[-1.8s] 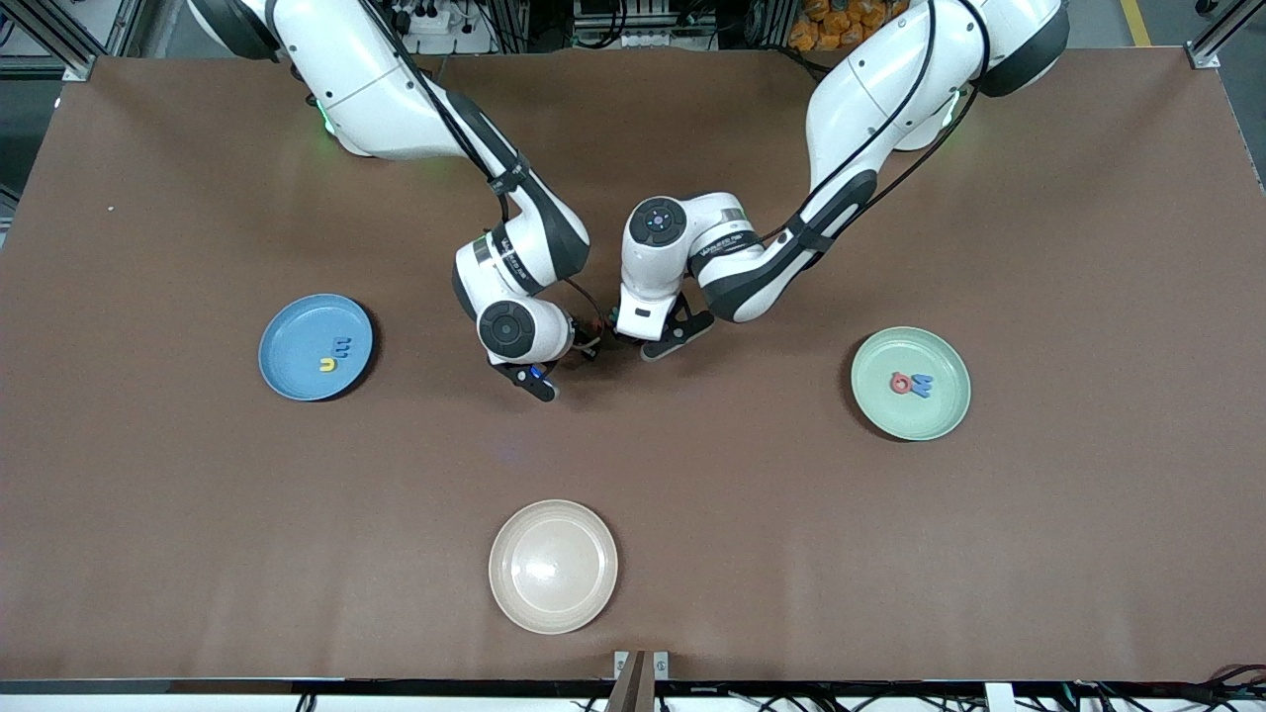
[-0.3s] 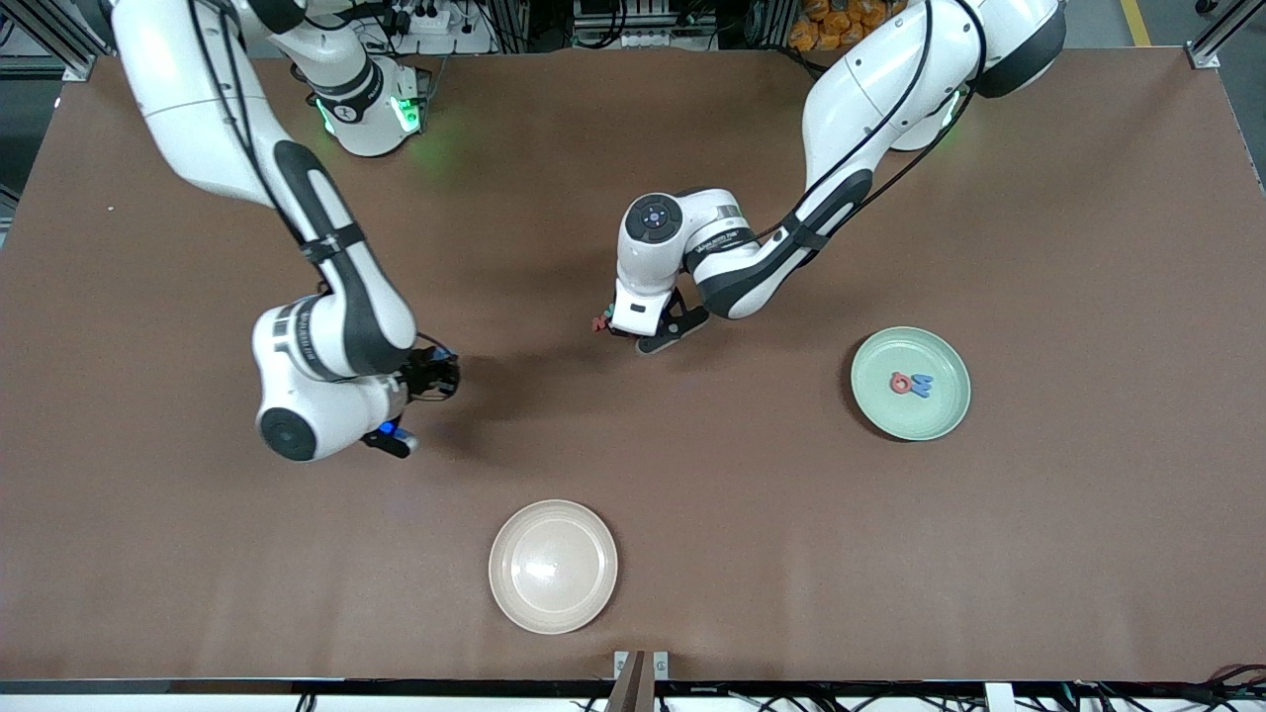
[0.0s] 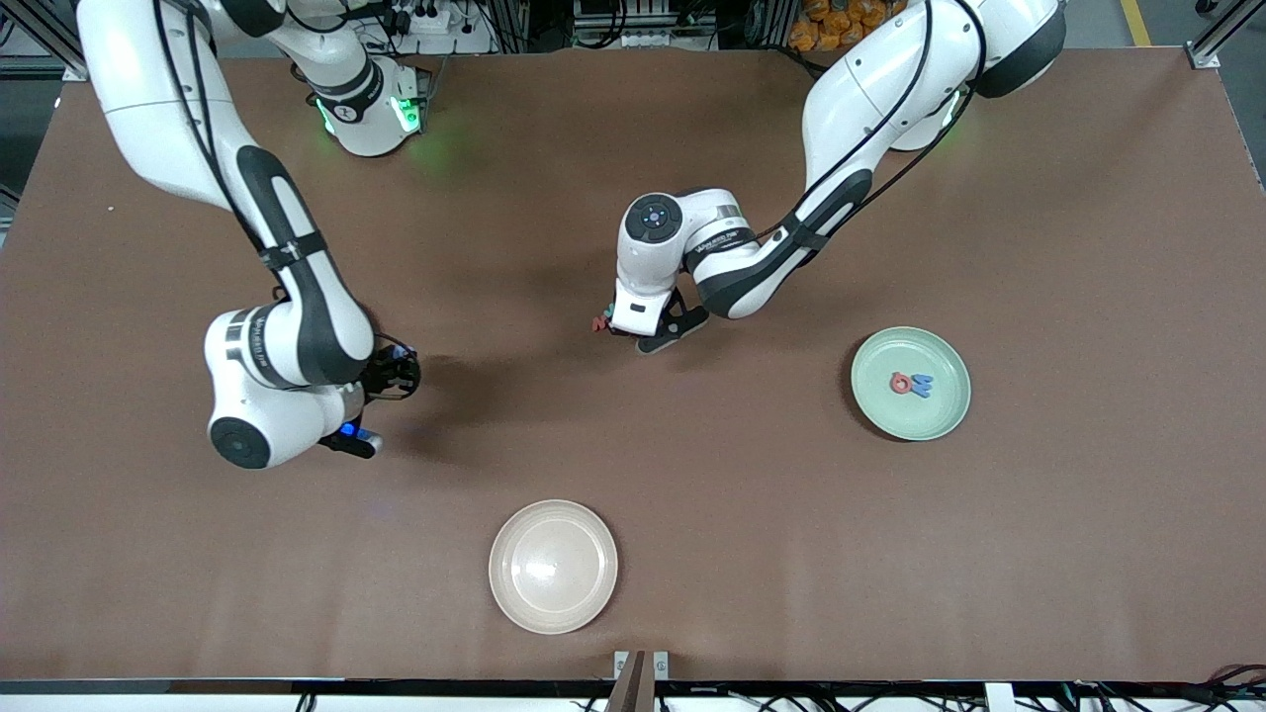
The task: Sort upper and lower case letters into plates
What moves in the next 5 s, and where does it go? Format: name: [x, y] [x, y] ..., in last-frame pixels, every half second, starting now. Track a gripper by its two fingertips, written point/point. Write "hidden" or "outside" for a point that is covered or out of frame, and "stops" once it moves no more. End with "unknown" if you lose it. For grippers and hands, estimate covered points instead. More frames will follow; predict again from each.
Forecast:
yellow letter H: hidden hidden hidden hidden hidden [863, 356] hidden hidden [872, 390] stops
robot's left gripper: [635, 333]/[642, 329] [633, 329]/[637, 326] [630, 329]/[635, 327] [666, 333]/[671, 330] [767, 351]/[773, 348] [887, 370]/[894, 367] [929, 378]/[935, 376] [917, 378]/[937, 371] [905, 384]/[956, 365] [887, 380]/[943, 364] [867, 372]/[924, 356]
robot's right gripper: [396, 350]/[415, 356] [327, 350]/[345, 352] [298, 349]/[316, 349] [290, 350]/[322, 350] [298, 351]/[342, 353] [362, 345]/[406, 355] [422, 337]/[466, 355] [492, 327]/[533, 353] [560, 317]/[598, 344] [569, 329]/[607, 351] [576, 322]/[613, 342]

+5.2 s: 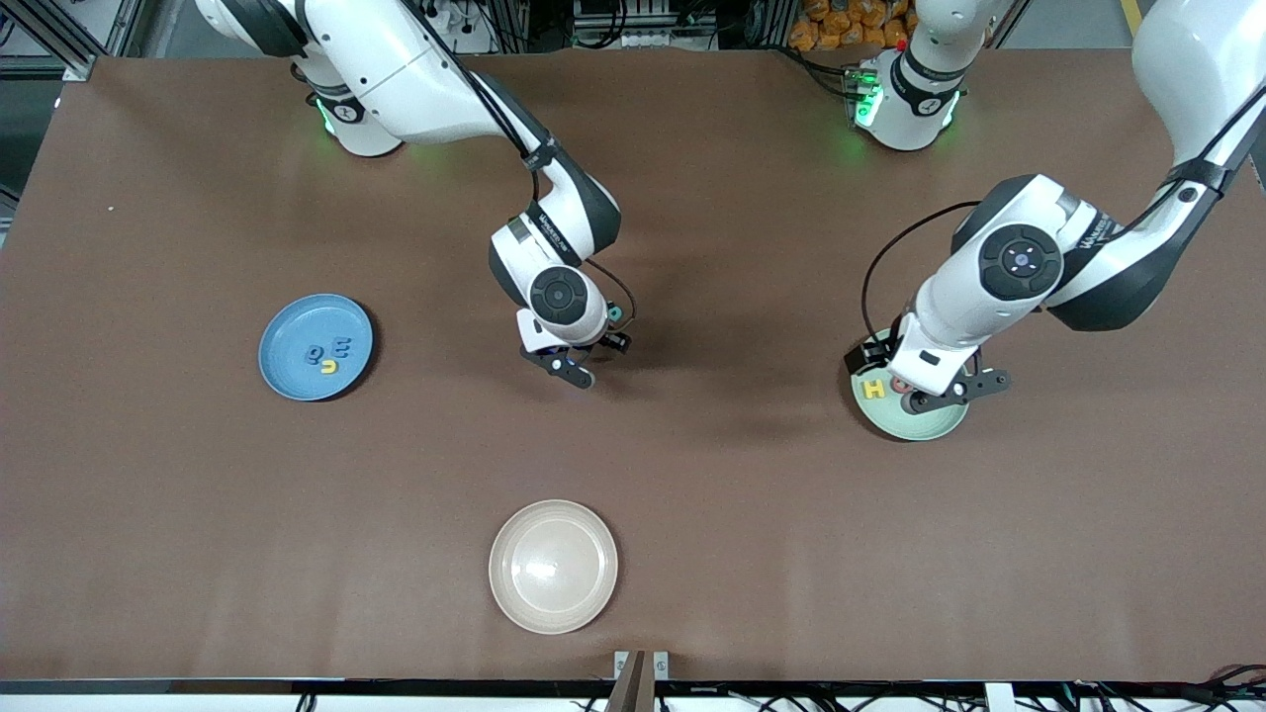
robot's left gripper: [859, 370]/[915, 353] [816, 355]/[872, 337] [821, 358]/[876, 339] [822, 359]/[877, 339] [817, 357]/[872, 337] [818, 357]/[872, 337] [818, 357]/[872, 337] [801, 352]/[855, 330] stops

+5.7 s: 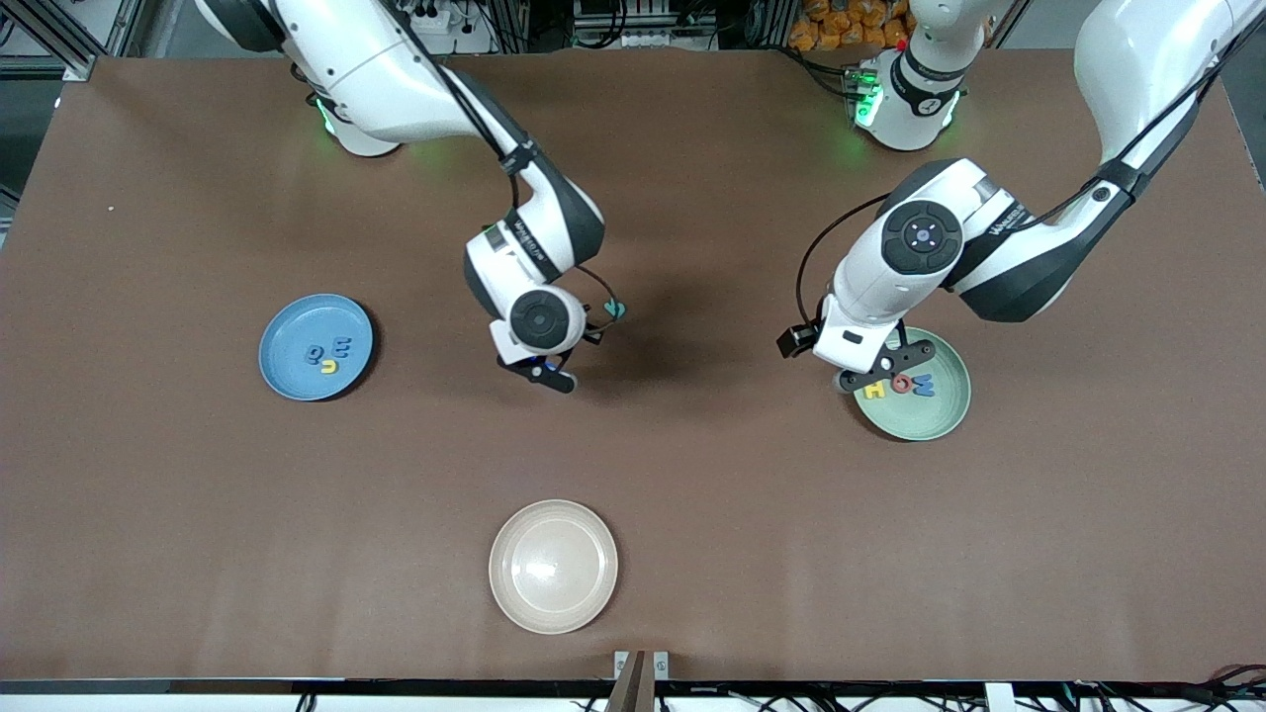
red letter w: hidden [442, 336] [342, 348] hidden hidden [350, 364] stops
robot's left gripper: [794, 351]/[848, 329] [758, 338]/[809, 313] [705, 331]/[751, 301] [673, 331]/[711, 295] [640, 339]/[674, 300] [607, 325]/[639, 289] [607, 330]/[638, 295] [601, 328]/[633, 294] [601, 326]/[633, 292] [603, 324]/[626, 299] [609, 319]/[618, 309]
robot's right gripper: [560, 318]/[573, 323] [425, 341]/[440, 344] [326, 349]/[341, 349] [310, 347]/[340, 348] [298, 347]/[347, 348] [248, 336]/[306, 337] [181, 299]/[247, 300] [167, 282]/[236, 283] [156, 268]/[227, 268] [141, 260]/[214, 260] [125, 263]/[199, 264]

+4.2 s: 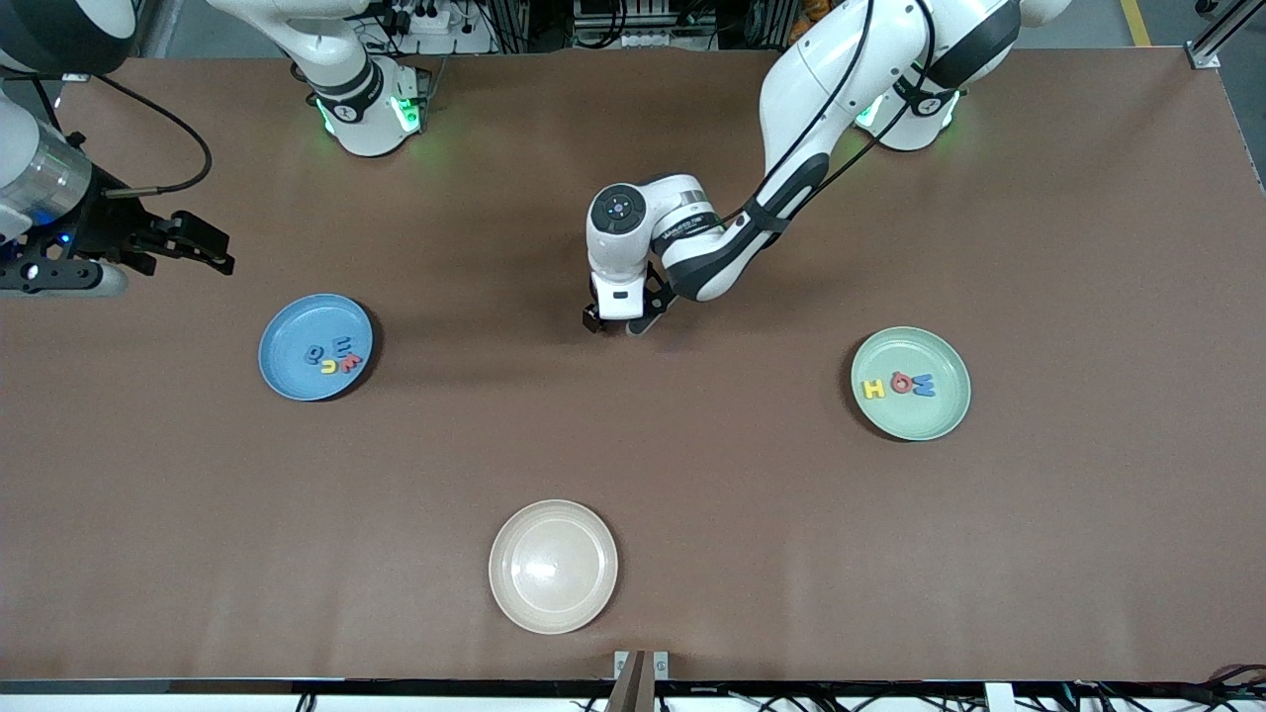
teal letter: hidden hidden hidden hidden hidden [918, 368] hidden hidden [927, 415] stops
robot's left gripper: [601, 325]/[632, 293] [607, 320]/[620, 307] [612, 326]/[621, 315] [658, 345]/[670, 333] [793, 364]/[809, 353] [932, 383]/[950, 375] [953, 386]/[969, 379] [939, 386]/[962, 376] [926, 393]/[977, 370] [932, 403]/[986, 381] [955, 409]/[1012, 391]
robot's right gripper: [158, 269]/[230, 268] [125, 258]/[200, 259] stops

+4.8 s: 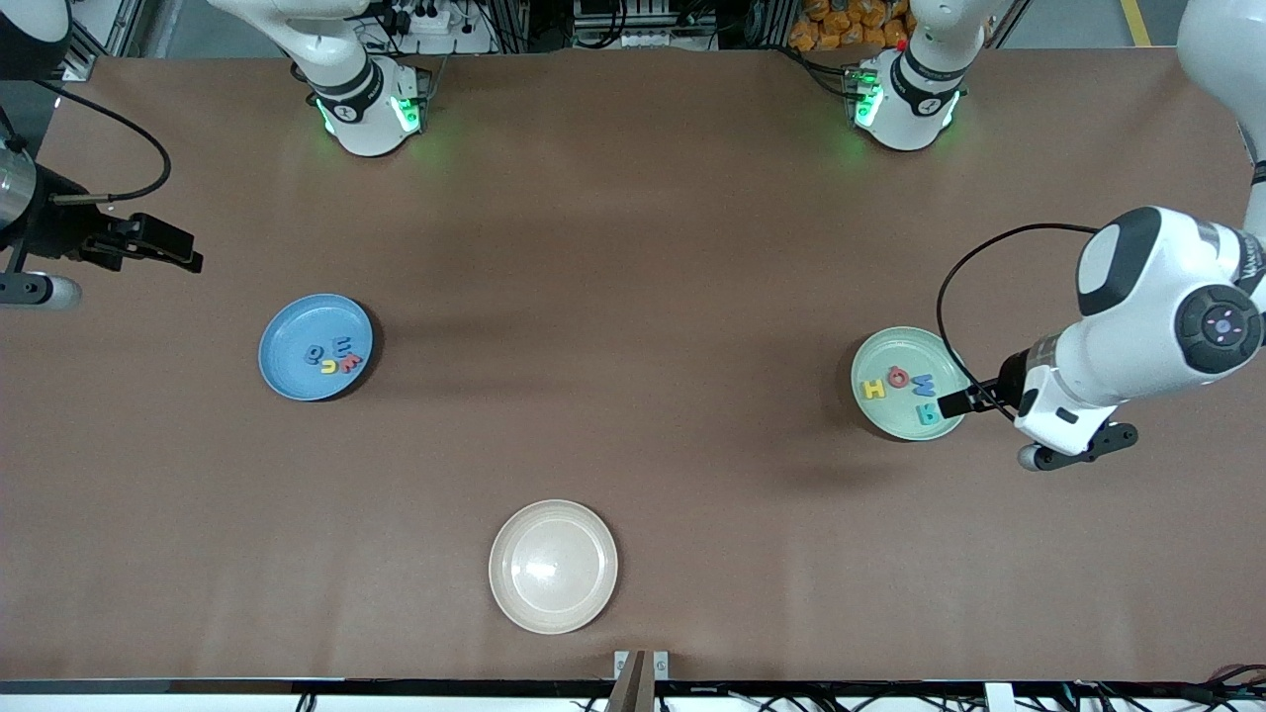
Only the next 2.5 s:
robot's left gripper: [945, 409]/[1002, 392] [977, 386]/[1036, 369] [1018, 328]/[1088, 306] [1062, 305]/[1133, 284] [1073, 299]/[1145, 279] [1062, 302]/[1134, 283]

